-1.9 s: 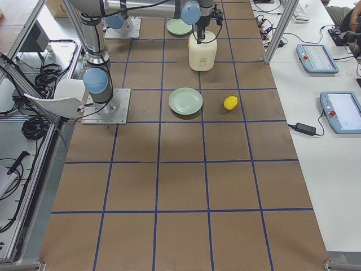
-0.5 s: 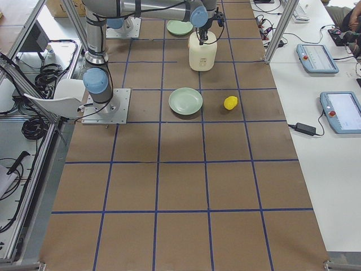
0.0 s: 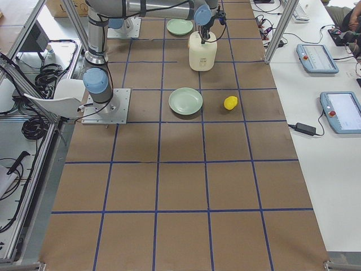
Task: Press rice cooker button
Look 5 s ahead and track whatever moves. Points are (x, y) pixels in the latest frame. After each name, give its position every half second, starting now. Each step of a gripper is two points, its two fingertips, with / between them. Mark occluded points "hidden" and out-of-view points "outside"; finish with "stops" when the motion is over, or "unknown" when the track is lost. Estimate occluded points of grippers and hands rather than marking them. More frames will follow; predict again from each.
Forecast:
cream rice cooker lid: (202, 42) (202, 42) (202, 42) (202, 41) (203, 36) (203, 30) (203, 23) stops
black robot gripper: (203, 44)/(203, 43) (203, 45)/(203, 44) (204, 46)/(204, 44) (204, 44)/(204, 43) (207, 44)/(207, 43) (211, 43)/(211, 42) (215, 43)/(215, 42) (212, 46)/(212, 44) (207, 49)/(207, 48) (201, 49)/(201, 48) (194, 48)/(194, 47)

